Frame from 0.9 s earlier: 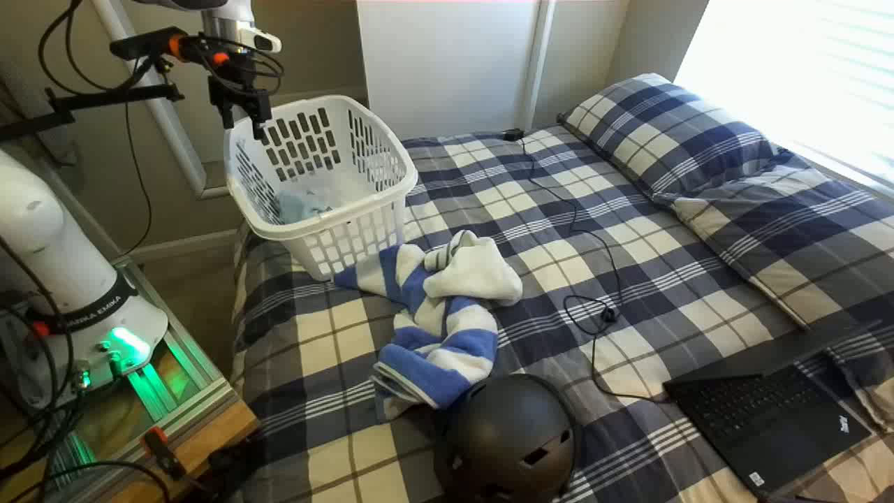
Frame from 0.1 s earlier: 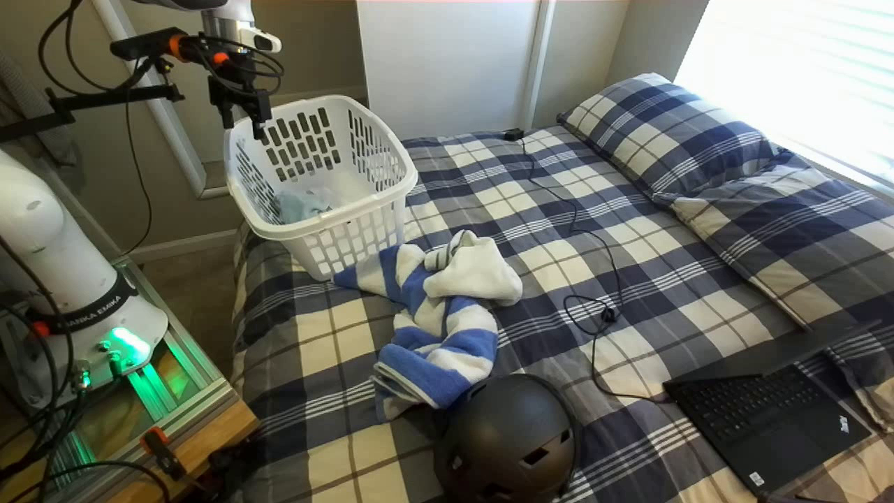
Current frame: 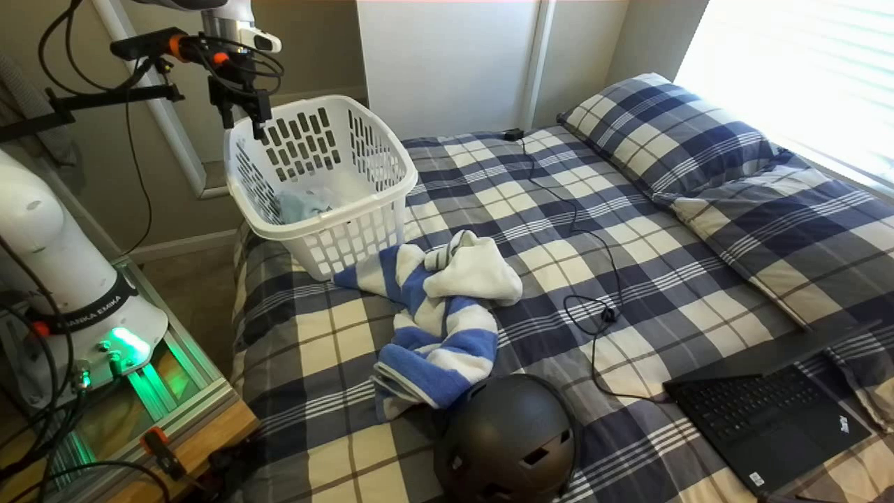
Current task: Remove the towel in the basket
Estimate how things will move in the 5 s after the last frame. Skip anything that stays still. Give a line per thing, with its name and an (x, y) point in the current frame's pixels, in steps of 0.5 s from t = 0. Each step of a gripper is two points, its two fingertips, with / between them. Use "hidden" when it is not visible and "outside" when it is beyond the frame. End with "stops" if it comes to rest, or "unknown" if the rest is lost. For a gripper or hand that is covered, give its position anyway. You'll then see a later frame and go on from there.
gripper: (260, 138)/(232, 129) (260, 138)/(232, 129) (281, 139)/(253, 131) (329, 142)/(304, 133) (336, 136)/(310, 118) (321, 155)/(295, 133) (305, 171)/(280, 149) (300, 177)/(280, 153) (298, 197)/(287, 175) (304, 209)/(297, 190) (315, 213)/(309, 195)

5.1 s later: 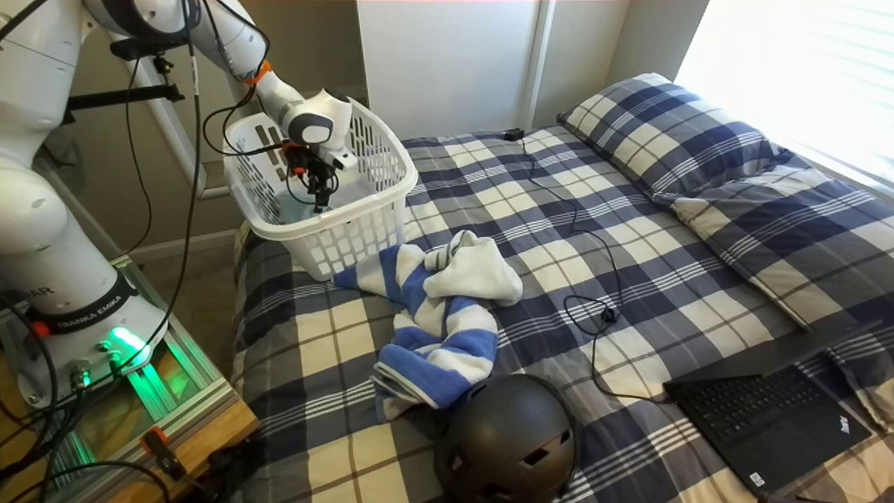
small light blue towel: (302, 210) (302, 210) (298, 206) (291, 192) (286, 174) (284, 168) (282, 163) (299, 164) (313, 172) (325, 208) (351, 243)
gripper: (318, 212)/(312, 195) (320, 209)/(314, 196) (313, 200)/(312, 196) (305, 182)/(305, 180) (302, 164)/(302, 163) (303, 152)/(304, 152) (301, 153)/(301, 153) (315, 157)/(316, 156) (327, 166)/(329, 165) (336, 204)/(340, 203) (357, 241)/(362, 239)

